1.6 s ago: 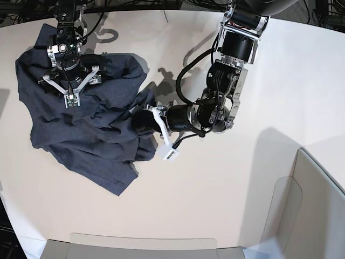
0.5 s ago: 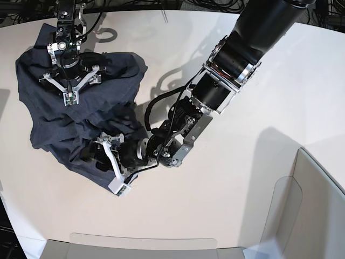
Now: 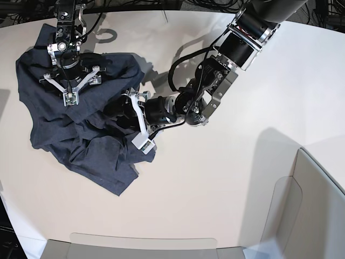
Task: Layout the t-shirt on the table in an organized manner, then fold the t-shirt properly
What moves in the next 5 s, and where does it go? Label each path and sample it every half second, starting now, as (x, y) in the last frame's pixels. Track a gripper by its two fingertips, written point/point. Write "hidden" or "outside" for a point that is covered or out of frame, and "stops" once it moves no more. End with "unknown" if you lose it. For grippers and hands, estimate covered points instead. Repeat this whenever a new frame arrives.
dark blue t-shirt: (82, 110) (82, 110) (82, 110) (85, 110) (94, 111) (107, 111) (118, 106) (117, 105) (116, 105) (116, 103) (115, 101)
robot's left gripper: (117, 123)/(106, 114) (105, 135)/(93, 127) (109, 131)/(97, 122) (105, 126)/(104, 126) (173, 142)/(172, 142) (241, 116)/(241, 116) (262, 81)/(262, 81) (287, 74)/(278, 75) (247, 139)/(240, 141) (205, 145)/(196, 148) (190, 156)/(181, 159)
robot's right gripper: (92, 83)/(67, 85) (92, 83)/(68, 85) (92, 83)/(68, 85) (93, 86)/(69, 88) (93, 88)/(69, 90) (91, 89)/(67, 91) (91, 89)/(67, 91) (89, 90)/(65, 93) (92, 100)/(65, 102) (93, 74)/(67, 78) (90, 64)/(65, 69)

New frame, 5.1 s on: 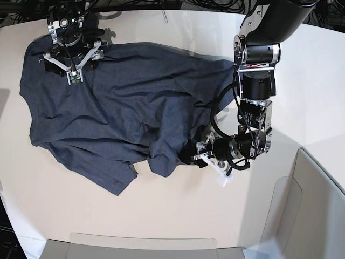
dark blue t-shirt: (115, 101) (122, 103) (122, 103) (120, 102) (119, 101) (119, 101) (119, 101) (133, 106) (131, 103) stops
robot's left gripper: (190, 159)/(181, 162) (217, 169)/(217, 169) (255, 173)/(255, 173) (244, 168)/(235, 175) (199, 179)/(186, 177) (191, 174)/(180, 165) (192, 166)/(191, 166) (232, 187)/(231, 187) (257, 182)/(244, 183) (280, 185)/(266, 186) (253, 105)/(252, 105)
robot's right gripper: (91, 63)/(65, 67) (88, 61)/(63, 66) (82, 62)/(57, 65) (77, 62)/(51, 66) (78, 60)/(53, 63) (78, 60)/(53, 64) (78, 60)/(52, 64) (79, 61)/(54, 64) (78, 61)/(53, 64) (81, 100)/(54, 100) (81, 137)/(56, 133)

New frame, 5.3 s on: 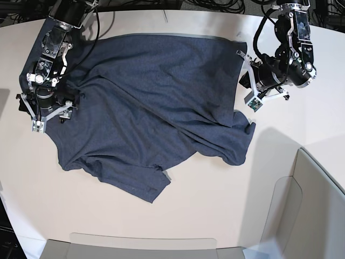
dark blue t-shirt: (130, 100) (118, 104) (119, 106) (129, 106) (129, 106) (128, 105) (126, 103) (126, 102) (125, 102) (125, 102) (128, 104)
robot's left gripper: (240, 84)/(239, 83) (230, 79)/(228, 78) (248, 77)/(246, 77) (251, 66)/(249, 65) (286, 76)/(284, 76) (283, 80)/(281, 79) (287, 99)/(285, 99) (286, 96)/(281, 95) (274, 111)/(265, 110) (216, 153)/(215, 152) (213, 152)/(212, 152)
robot's right gripper: (61, 115)/(39, 110) (34, 96)/(16, 85) (33, 84)/(18, 70) (59, 116)/(38, 107) (57, 92)/(34, 85) (52, 70)/(29, 64) (53, 43)/(30, 39) (49, 56)/(26, 52) (45, 110)/(22, 102) (75, 158)/(54, 150) (68, 156)/(47, 150)

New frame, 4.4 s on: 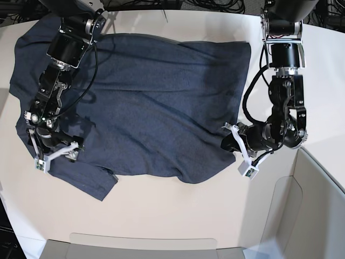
dark blue t-shirt: (125, 101) (128, 104) (131, 106) stops
robot's left gripper: (224, 146)/(223, 145) (213, 151)/(212, 151) (230, 151)/(229, 151) (262, 154)/(261, 154) (283, 171)/(282, 172) (288, 123)/(278, 123) (285, 111)/(275, 111) (278, 105)/(269, 105) (278, 103)/(268, 103) (278, 103)/(268, 103) (277, 99)/(268, 98)
robot's right gripper: (74, 154)/(52, 146) (73, 156)/(52, 151) (76, 164)/(55, 157) (112, 182)/(88, 179) (87, 174)/(62, 170) (64, 125)/(40, 117) (36, 58)/(22, 46) (41, 45)/(32, 35) (55, 54)/(45, 45) (58, 49)/(49, 40) (60, 39)/(58, 38)

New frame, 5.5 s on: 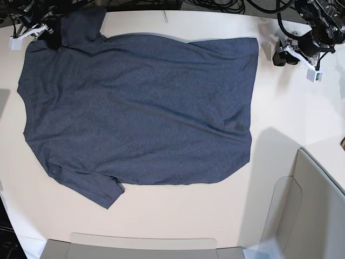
dark blue t-shirt: (134, 107) (134, 107) (134, 107) (134, 107) (134, 107) (134, 104) (135, 101) (135, 107) (134, 118) (135, 124) (135, 124)
robot's left gripper: (287, 63)/(275, 64) (267, 52)/(257, 53) (260, 42)/(252, 42) (245, 37)/(237, 36) (241, 38)/(241, 38) (244, 38)/(244, 38) (259, 40)/(258, 40) (258, 70)/(258, 70) (257, 93)/(256, 92) (257, 89)/(257, 89) (265, 92)/(264, 92)
robot's right gripper: (64, 40)/(63, 39) (64, 40)/(63, 40) (64, 40)/(63, 40) (64, 41)/(64, 41) (64, 41)/(63, 41) (57, 34)/(56, 34) (54, 30)/(53, 30) (52, 50)/(52, 49) (71, 92)/(71, 91) (65, 97)/(64, 97) (59, 95)/(59, 94)

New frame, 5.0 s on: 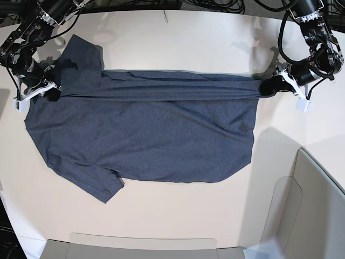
robot's left gripper: (265, 92)/(264, 92) (261, 90)/(254, 88) (261, 90)/(253, 88) (262, 89)/(254, 88) (261, 90)/(254, 88) (261, 89)/(253, 87) (260, 89)/(253, 88) (259, 89)/(251, 87) (256, 89)/(248, 87) stops
robot's right gripper: (59, 95)/(59, 94) (65, 95)/(56, 91) (68, 104)/(59, 100) (58, 96)/(49, 91) (55, 93)/(48, 86) (53, 87)/(47, 81) (52, 75)/(46, 69) (72, 64)/(67, 59) (84, 60)/(78, 56) (86, 54)/(79, 50) (85, 53)/(85, 53)

